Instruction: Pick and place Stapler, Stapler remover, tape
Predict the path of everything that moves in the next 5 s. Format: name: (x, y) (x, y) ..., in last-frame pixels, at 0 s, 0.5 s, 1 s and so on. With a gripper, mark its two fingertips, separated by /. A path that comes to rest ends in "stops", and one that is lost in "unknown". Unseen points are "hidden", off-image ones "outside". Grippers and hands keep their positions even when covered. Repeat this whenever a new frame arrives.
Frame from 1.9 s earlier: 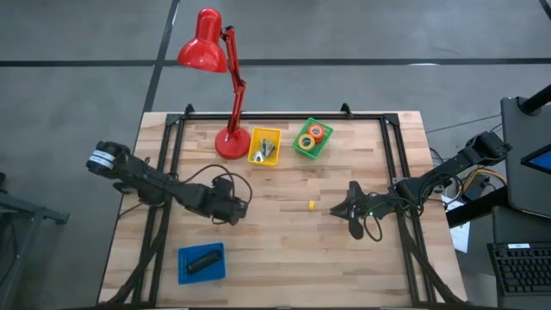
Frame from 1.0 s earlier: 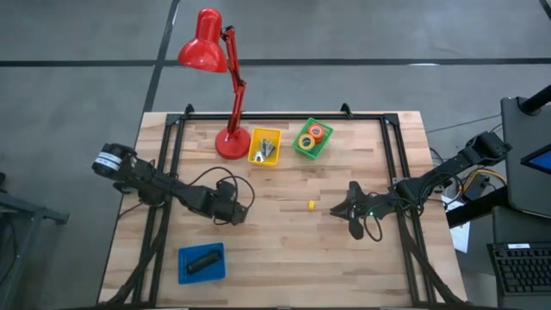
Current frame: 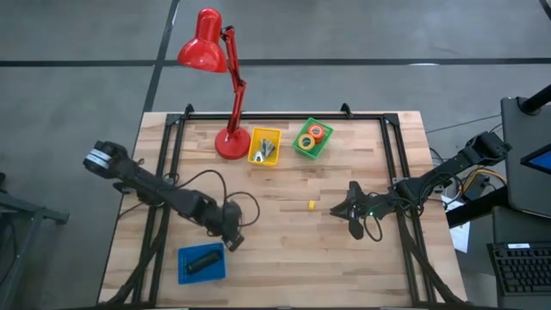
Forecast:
robot's left gripper: (235, 235)/(237, 238) (214, 268)/(216, 272) (213, 266)/(215, 270) (213, 265)/(216, 269) (214, 262)/(220, 270) (215, 263)/(221, 271) (228, 247)/(233, 256) (242, 239)/(246, 249) (250, 229)/(254, 239) (256, 208)/(261, 219) (275, 205)/(280, 214)

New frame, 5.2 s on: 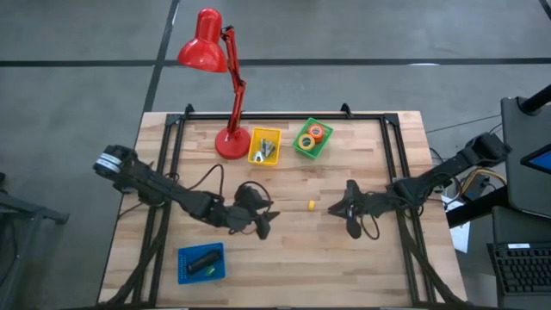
small yellow stapler: (311, 205) (311, 205) (311, 205) hidden hidden hidden hidden (290, 144) (290, 144) hidden hidden
robot's left gripper: (273, 203)/(279, 212) (273, 202)/(279, 211) (276, 194)/(282, 205) (279, 180)/(286, 193) stops
robot's right gripper: (329, 212)/(329, 209) (318, 198)/(319, 196) (314, 196)/(315, 194) (306, 199)/(312, 189) (306, 202)/(315, 193) (306, 209)/(315, 201) (309, 212)/(314, 207) (305, 213)/(308, 208) (295, 176)/(298, 172) (290, 147)/(290, 147) (293, 140)/(293, 140)

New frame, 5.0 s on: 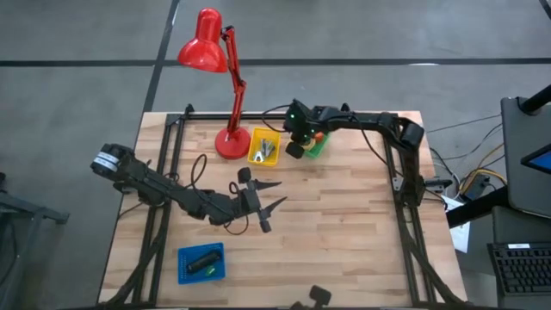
small yellow stapler: hidden (292, 143) (292, 143) (291, 143) (291, 144) (293, 146) (299, 152) (304, 158) (296, 171) (289, 184) (287, 191)
green plastic basket: (313, 138) (324, 134) stops
yellow tape roll: (307, 141) (327, 140) (327, 141) (327, 141) (327, 141) (327, 141) hidden hidden hidden (327, 141) (327, 141)
robot's right gripper: (293, 140)/(293, 140) (302, 144)/(302, 144) (298, 143)/(299, 140) (293, 139)/(294, 131) (295, 142)/(295, 135) (295, 143)/(295, 143) (299, 152)/(299, 152) (306, 165)/(306, 165) (304, 183)/(304, 183) (292, 187)/(292, 187) (293, 189)/(293, 189)

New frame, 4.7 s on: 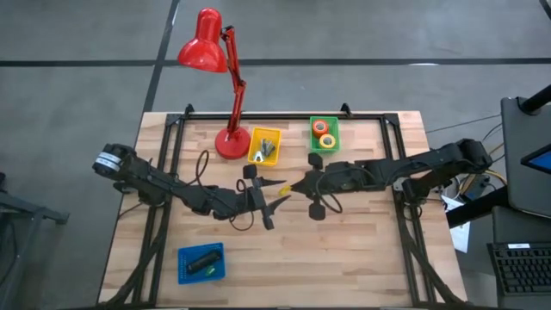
small yellow stapler: (286, 189) (288, 192) (287, 192) (280, 197) (248, 223) (215, 248) (210, 263) (212, 270) stops
robot's left gripper: (285, 180)/(290, 193) (288, 185)/(290, 193) (289, 187)/(289, 190) (288, 187)/(289, 190) (264, 206)/(264, 210) (209, 251)/(209, 254) (204, 266)/(207, 270) (221, 244)/(223, 254) (264, 218)/(264, 218) (244, 182)/(244, 183) (217, 175)/(218, 176)
robot's right gripper: (290, 188)/(290, 188) (293, 190)/(293, 190) (293, 191)/(293, 191) (294, 197)/(294, 188) (301, 203)/(300, 187) (301, 206)/(301, 190) (301, 206)/(301, 191) (298, 205)/(298, 193) (298, 202)/(298, 202) (331, 195)/(331, 195) (343, 189)/(343, 189)

